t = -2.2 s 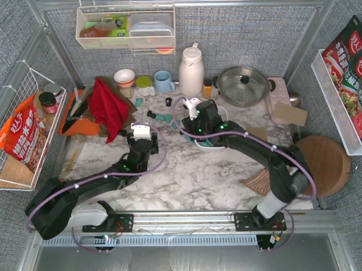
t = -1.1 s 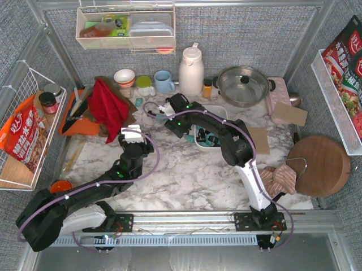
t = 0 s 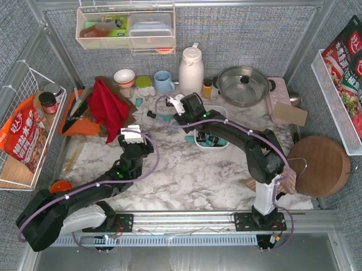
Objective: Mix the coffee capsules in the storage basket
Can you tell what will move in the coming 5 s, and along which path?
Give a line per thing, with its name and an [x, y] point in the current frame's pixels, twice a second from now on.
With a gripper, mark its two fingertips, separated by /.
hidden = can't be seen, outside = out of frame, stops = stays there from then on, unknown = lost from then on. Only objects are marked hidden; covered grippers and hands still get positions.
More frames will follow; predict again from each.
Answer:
teal coffee capsule: [189, 138] [189, 138] [189, 138] [190, 139] [191, 139] [192, 140] hidden hidden hidden [219, 121] [219, 121]
robot's left gripper: [131, 137]/[149, 136] [132, 138]/[149, 136] [132, 138]/[149, 136] [131, 138]/[148, 135] [130, 138]/[147, 135] [130, 138]/[147, 136] [130, 138]/[147, 136] [131, 138]/[148, 136] [133, 138]/[150, 136] [149, 124]/[166, 123] [166, 114]/[181, 115]
robot's right gripper: [184, 126]/[190, 121] [201, 126]/[210, 121] [199, 125]/[209, 121] [180, 137]/[185, 129] [189, 143]/[192, 134] [189, 143]/[191, 138] [187, 126]/[191, 122] [213, 117]/[220, 116] [217, 119]/[227, 119] [222, 140]/[233, 138] [222, 138]/[233, 136]

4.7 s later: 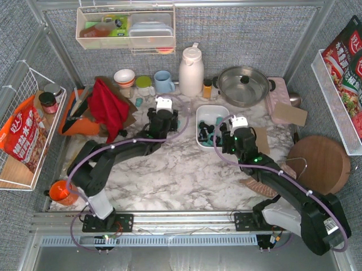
teal coffee capsule: [176, 124] [176, 124] [176, 124] [176, 125] [176, 124] [175, 123] hidden hidden [201, 124] stops
robot's left gripper: [157, 118]/[173, 119] [169, 115]/[183, 117] [172, 119]/[184, 121] [173, 120]/[183, 122] [174, 121]/[180, 123] [175, 120]/[181, 121] [204, 112]/[208, 114] [206, 118]/[215, 121] [181, 112]/[194, 115] [157, 119]/[171, 120] [156, 123]/[170, 124]
robot's right gripper: [223, 141]/[233, 139] [222, 137]/[233, 135] [222, 137]/[233, 135] [221, 137]/[232, 135] [221, 137]/[232, 135] [221, 138]/[232, 135] [223, 136]/[234, 134] [227, 136]/[239, 134] stops

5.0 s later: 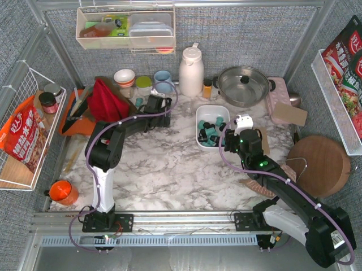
robot's left gripper: [155, 122]/[169, 123] [156, 121]/[169, 123] [163, 122]/[169, 123] [174, 112]/[181, 113] [202, 110]/[210, 112] [192, 110]/[208, 114] [144, 112]/[163, 108] [118, 131]/[132, 121] [116, 138]/[125, 128] [120, 137]/[127, 129] [120, 134]/[125, 129]

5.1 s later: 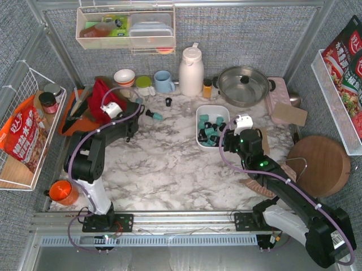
teal coffee capsule: [157, 116] hidden hidden [157, 116] hidden [157, 116] hidden hidden hidden hidden [210, 122]
robot's left gripper: [122, 132]/[127, 127] [164, 111]/[171, 110] [200, 113]/[206, 114] [194, 116]/[205, 118] [163, 107]/[177, 108] [151, 110]/[164, 112] [154, 114]/[167, 116] [154, 117]/[165, 119] [154, 117]/[163, 119] [185, 113]/[193, 116] [201, 117]/[211, 121]

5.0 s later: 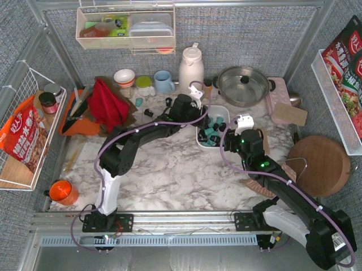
black coffee capsule: [148, 113] [148, 113] hidden hidden hidden hidden hidden hidden hidden [202, 116] [202, 116]
robot's left gripper: [201, 116]/[211, 121] [184, 106]/[198, 110] [143, 105]/[160, 106] [137, 112]/[152, 114] [142, 111]/[155, 114] [146, 114]/[154, 116] [165, 106]/[173, 108] [199, 112]/[208, 116] [193, 110]/[205, 114] [163, 101]/[176, 101] [159, 102]/[170, 103]

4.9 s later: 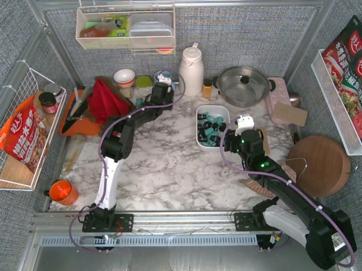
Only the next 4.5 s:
robot's left gripper: [158, 101]/[170, 103] [161, 101]/[172, 102] [165, 100]/[171, 101] [164, 101]/[170, 102] [190, 101]/[196, 103] [212, 115]/[218, 117] [210, 115]/[222, 121] [185, 102]/[199, 106] [147, 104]/[160, 105] [133, 103]/[145, 103]

